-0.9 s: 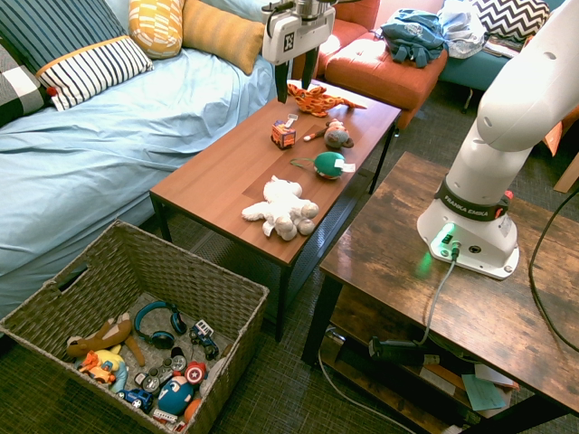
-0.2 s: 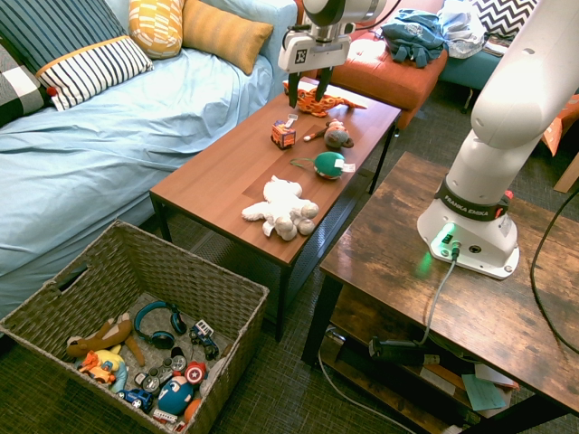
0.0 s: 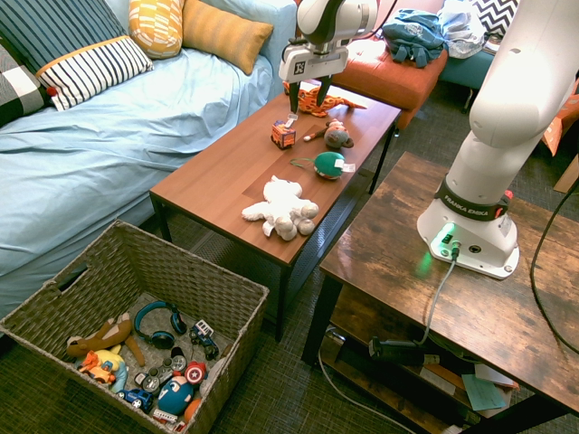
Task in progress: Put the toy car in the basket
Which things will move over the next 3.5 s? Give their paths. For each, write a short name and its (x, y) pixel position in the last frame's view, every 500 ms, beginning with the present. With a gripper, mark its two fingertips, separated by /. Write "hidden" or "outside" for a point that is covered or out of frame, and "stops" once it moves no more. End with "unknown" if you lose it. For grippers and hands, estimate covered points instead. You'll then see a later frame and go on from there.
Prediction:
orange toy truck: (283, 135) (283, 135) (278, 136) (282, 135) (281, 130) (248, 97) (143, 182) (154, 259)
robot gripper: (294, 114)/(318, 107) (280, 123)/(305, 117) (267, 135)/(290, 128) (270, 135)/(289, 128) (270, 128)/(286, 122) (236, 94)/(252, 86) (124, 187)/(142, 169) (138, 264)/(153, 245)

